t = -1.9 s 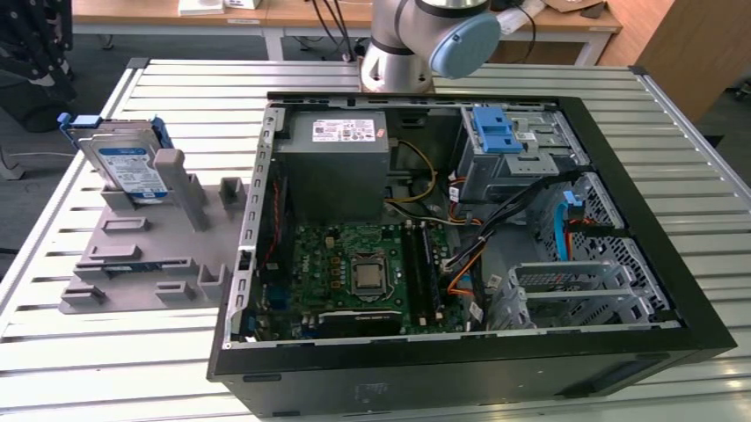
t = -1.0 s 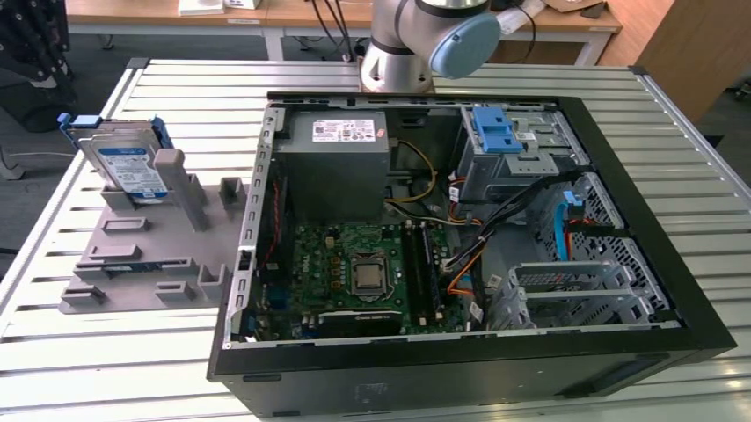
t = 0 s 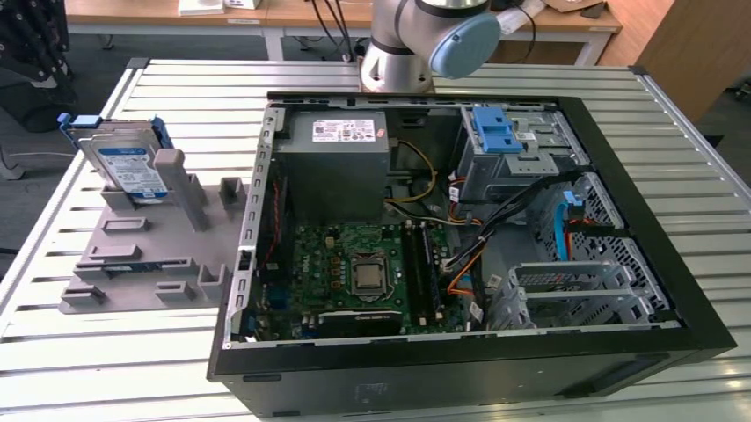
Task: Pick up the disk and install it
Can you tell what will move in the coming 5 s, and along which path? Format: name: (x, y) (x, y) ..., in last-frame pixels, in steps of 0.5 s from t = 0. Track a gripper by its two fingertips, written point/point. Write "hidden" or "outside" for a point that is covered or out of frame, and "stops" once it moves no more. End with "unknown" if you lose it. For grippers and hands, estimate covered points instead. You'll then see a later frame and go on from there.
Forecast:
gripper: (66, 101)/(66, 101) (68, 99)/(64, 104) (70, 97)/(63, 107) (71, 98)/(63, 110) (73, 99)/(65, 112) (75, 93)/(61, 116) (78, 87)/(57, 119) (79, 88)/(59, 120) (82, 87)/(61, 118) (83, 92)/(63, 123) (85, 98)/(66, 129)

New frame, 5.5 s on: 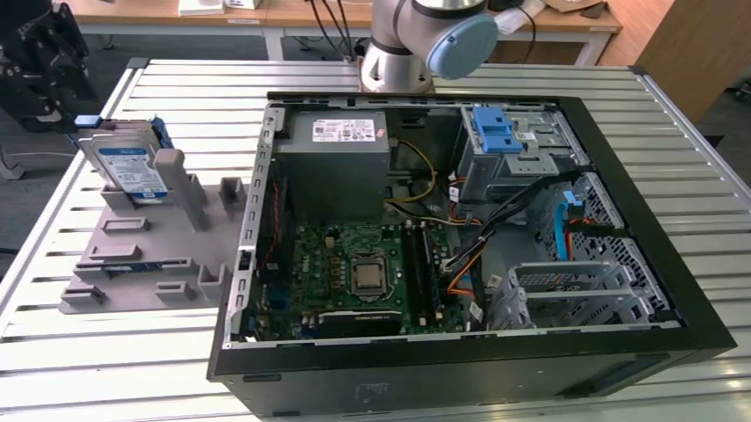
gripper: (88, 102)/(69, 133) (90, 108)/(71, 139) (92, 112)/(75, 141) (92, 116)/(77, 143) (93, 120)/(78, 146) (94, 125)/(82, 147) stops

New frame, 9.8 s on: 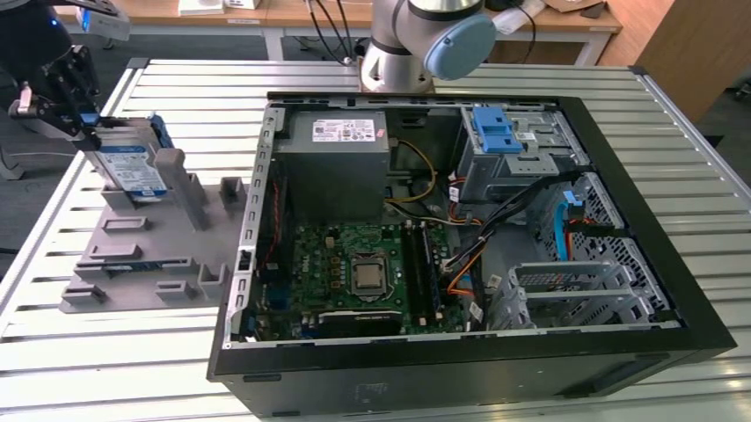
hard disk in blue caddy: (124, 157) (124, 155) (123, 153) (122, 151) (122, 150) (121, 149) (121, 148) stops
gripper: (98, 135)/(90, 150) (96, 133)/(88, 147) (95, 131)/(87, 145) (94, 130)/(86, 144) (94, 129)/(86, 144) (93, 129)/(85, 143) (92, 126)/(84, 140) (91, 124)/(83, 139) stops

